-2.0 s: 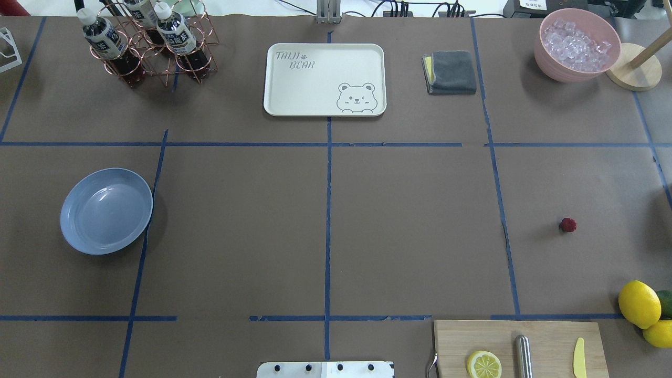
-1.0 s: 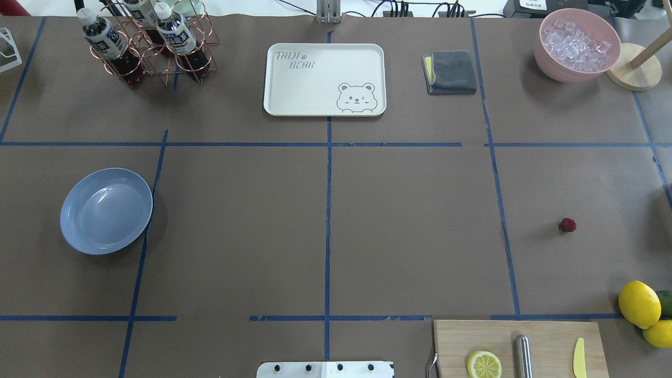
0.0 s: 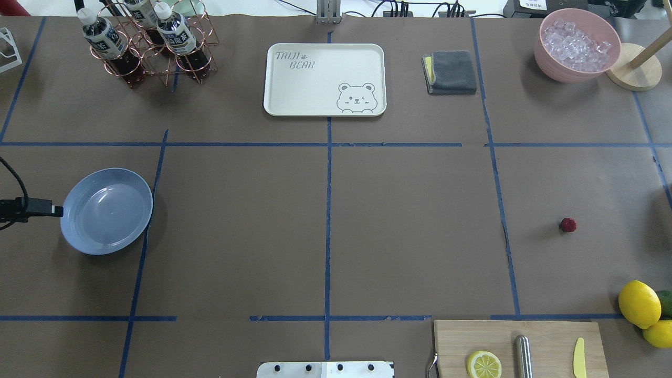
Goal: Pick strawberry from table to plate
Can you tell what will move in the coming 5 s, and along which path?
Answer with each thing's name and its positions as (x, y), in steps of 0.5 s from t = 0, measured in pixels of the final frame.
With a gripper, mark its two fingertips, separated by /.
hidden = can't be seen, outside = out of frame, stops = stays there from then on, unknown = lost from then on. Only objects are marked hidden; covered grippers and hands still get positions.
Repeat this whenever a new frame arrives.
blue plate: (106, 211) (106, 211) (106, 211) (108, 210) (117, 206) (173, 174) (232, 165) (327, 211) (333, 217) (328, 215) (327, 214)
robot's left gripper: (26, 217)/(59, 213) (47, 211)/(76, 207) (55, 215)/(77, 213) (65, 215)/(71, 215) (73, 216)/(74, 216) (116, 175)/(118, 174) (244, 189)/(246, 188) (288, 231)/(290, 230) (289, 228)/(291, 228) (274, 222)/(293, 213) (244, 191)/(283, 175)
robot's right gripper: outside outside outside outside outside outside outside (659, 123)/outside (620, 126)/(661, 134) (603, 139)/(644, 145) (583, 179)/(623, 182)

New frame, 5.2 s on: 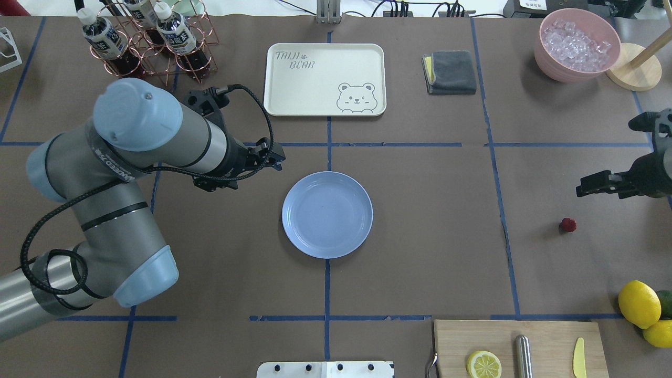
red strawberry: (567, 225) (567, 225) (567, 225) (567, 225) (567, 225) (567, 225) (566, 223) (561, 213) (555, 202) (467, 175) (367, 196)
robot's left gripper: (234, 178)/(274, 161) (208, 149)/(250, 133) (206, 148)/(248, 132) (205, 149)/(248, 132) (205, 149)/(248, 132) (205, 149)/(247, 132) (203, 151)/(246, 134) (203, 152)/(245, 135) (191, 140)/(234, 124) (119, 107)/(165, 101) (22, 88)/(72, 96)
robot's right gripper: (580, 196)/(619, 197) (563, 216)/(598, 216) (556, 223)/(591, 223) (555, 226)/(586, 225) (559, 227)/(581, 226) (560, 226)/(582, 226) (562, 224)/(583, 224) (565, 222)/(579, 222) (559, 205)/(573, 205) (455, 174)/(471, 175) (361, 195)/(377, 195)

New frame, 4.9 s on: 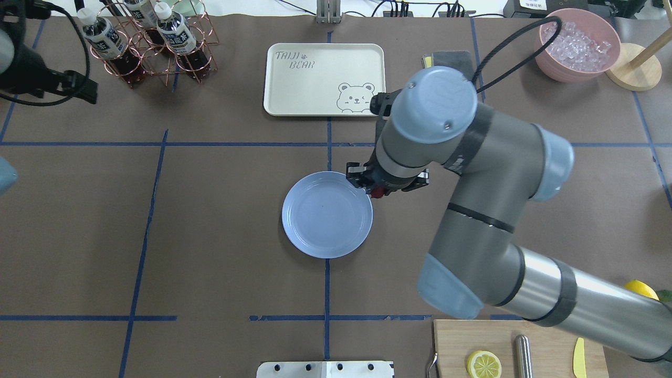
red strawberry: (377, 191) (340, 208) hidden hidden hidden hidden (301, 201) stops
robot's left gripper: (46, 93)/(95, 99) outside/(3, 93) outside outside outside outside outside outside outside stops
robot's right gripper: (374, 188)/(390, 189) (331, 207)/(346, 207) (321, 205)/(334, 205) (318, 204)/(332, 204) (314, 204)/(336, 204) (306, 198)/(346, 200) (375, 162)/(420, 160) (528, 123)/(573, 115) outside outside outside

